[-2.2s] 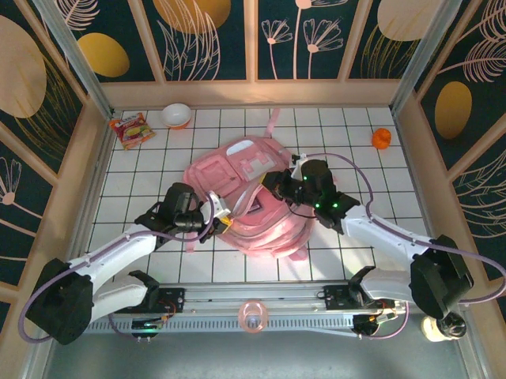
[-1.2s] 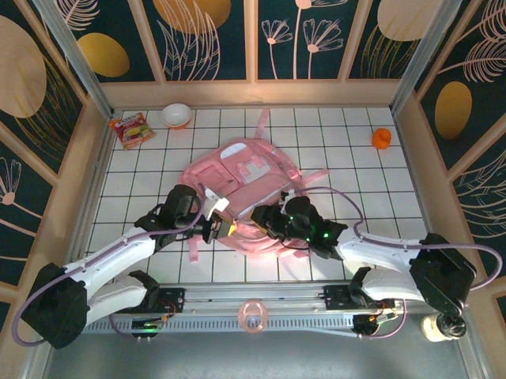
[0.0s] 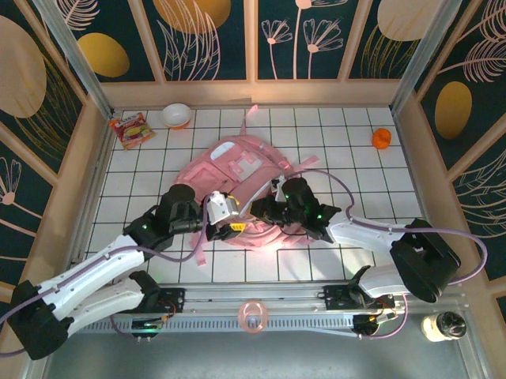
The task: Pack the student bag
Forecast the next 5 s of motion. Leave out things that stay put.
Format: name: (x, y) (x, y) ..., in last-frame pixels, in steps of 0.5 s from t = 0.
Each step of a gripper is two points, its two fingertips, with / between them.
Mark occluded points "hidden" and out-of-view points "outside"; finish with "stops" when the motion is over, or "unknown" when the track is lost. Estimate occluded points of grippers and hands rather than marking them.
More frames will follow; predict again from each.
robot's left gripper: (238, 205)/(244, 224) (239, 215)/(240, 225) (240, 219)/(240, 219) (240, 218)/(240, 218) (240, 218)/(240, 218) (241, 216)/(241, 216) (229, 198)/(240, 215) (188, 209)/(208, 205) (197, 176)/(214, 168) (209, 207)/(220, 197) (225, 216)/(225, 216)
robot's right gripper: (248, 211)/(249, 211) (246, 211)/(247, 212) (264, 207)/(270, 209) (260, 230)/(269, 230) (252, 228)/(260, 227) (259, 222)/(259, 222) (276, 217)/(276, 217) (270, 223)/(270, 223) (252, 232)/(252, 232) (244, 227)/(244, 227) (246, 229)/(246, 229)

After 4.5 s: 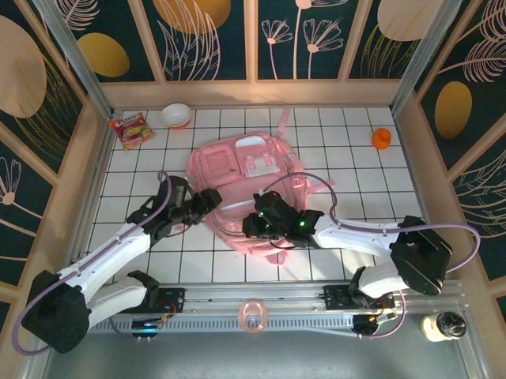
pink backpack: (247, 192) (247, 191) (245, 189) (245, 188) (245, 187) (244, 186) (244, 186) (245, 182) (245, 179) (247, 175) (245, 172)
robot's left gripper: (210, 208)/(220, 198) (225, 216)/(225, 216) (216, 209)/(216, 209) (215, 210)/(215, 210) (193, 189)/(199, 185) (199, 215)/(209, 206) (215, 208)/(221, 201) (217, 199)/(217, 199) (220, 198)/(220, 198) (225, 204)/(229, 199) (190, 179)/(203, 165)
robot's right gripper: (244, 227)/(244, 227) (246, 229)/(246, 229) (267, 221)/(267, 221) (266, 219)/(266, 219) (238, 222)/(238, 222) (230, 219)/(230, 219) (229, 219)/(229, 219) (260, 209)/(260, 209) (265, 194)/(265, 194) (286, 177)/(286, 177) (291, 161)/(314, 168)

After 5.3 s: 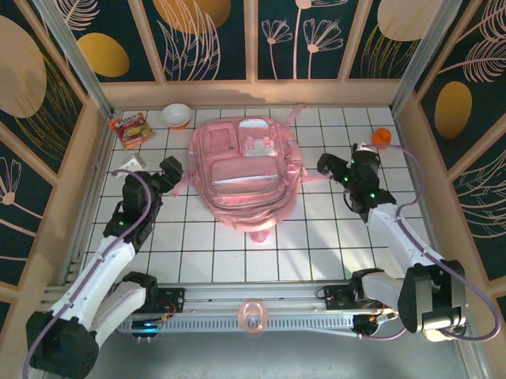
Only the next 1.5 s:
robot's left gripper: (150, 175)/(171, 159) (130, 192)/(158, 180) (138, 189)/(168, 185) (125, 174)/(154, 166)
robot's right gripper: (324, 159)/(349, 169) (338, 182)/(365, 187) (336, 175)/(363, 177) (342, 169)/(369, 172)

